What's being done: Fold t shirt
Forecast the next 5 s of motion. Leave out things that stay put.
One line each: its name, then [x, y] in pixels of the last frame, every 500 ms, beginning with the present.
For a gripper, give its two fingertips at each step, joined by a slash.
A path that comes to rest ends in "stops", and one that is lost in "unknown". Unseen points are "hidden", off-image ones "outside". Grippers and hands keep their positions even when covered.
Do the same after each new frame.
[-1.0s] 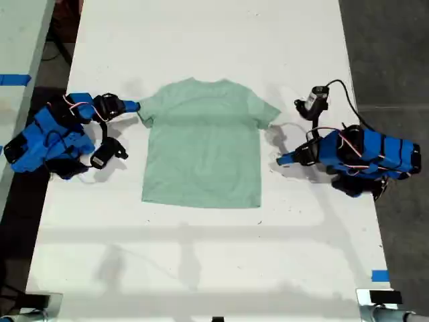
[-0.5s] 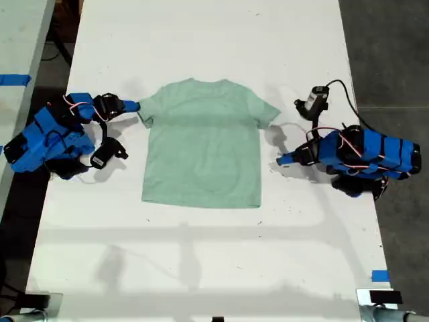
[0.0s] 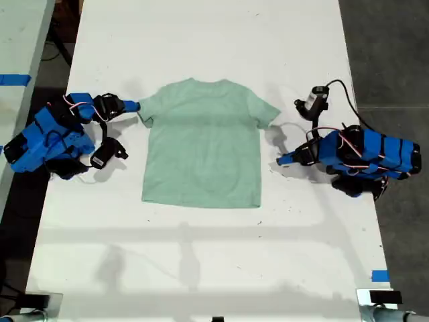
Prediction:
robot's right gripper: [285, 159]/[281, 160] [285, 159]/[281, 160] [285, 159]/[281, 160] [286, 155]/[282, 156] [290, 97]/[275, 96] [276, 110]/[267, 109] [237, 106]/[237, 106] [268, 102]/[260, 103] [277, 162]/[277, 162] [286, 160]/[285, 160] [286, 160]/[285, 160]

